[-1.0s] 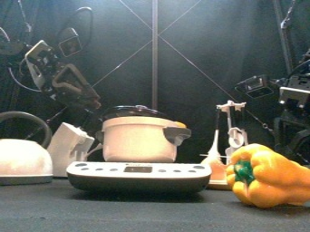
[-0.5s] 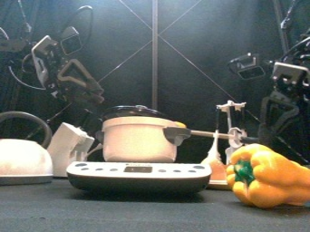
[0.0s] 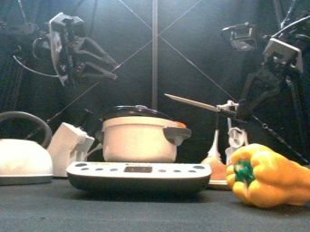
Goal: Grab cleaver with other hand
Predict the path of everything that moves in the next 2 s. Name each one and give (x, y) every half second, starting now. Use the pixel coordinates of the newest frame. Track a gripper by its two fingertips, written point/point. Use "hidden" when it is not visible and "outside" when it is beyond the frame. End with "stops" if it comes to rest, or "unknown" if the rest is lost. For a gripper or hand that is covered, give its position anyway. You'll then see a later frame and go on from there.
toy cleaver with black handle: (205, 106) (195, 101) (184, 97) (175, 93) (173, 95)
left gripper: (117, 65)/(116, 77) (127, 67)/(124, 82) (138, 70)/(133, 87) (146, 73)/(139, 90) (148, 80)/(141, 88)
right gripper: (242, 120)/(238, 117) (231, 114)/(230, 111) (221, 108)/(222, 105) (213, 104)/(215, 100) (211, 104)/(213, 101)

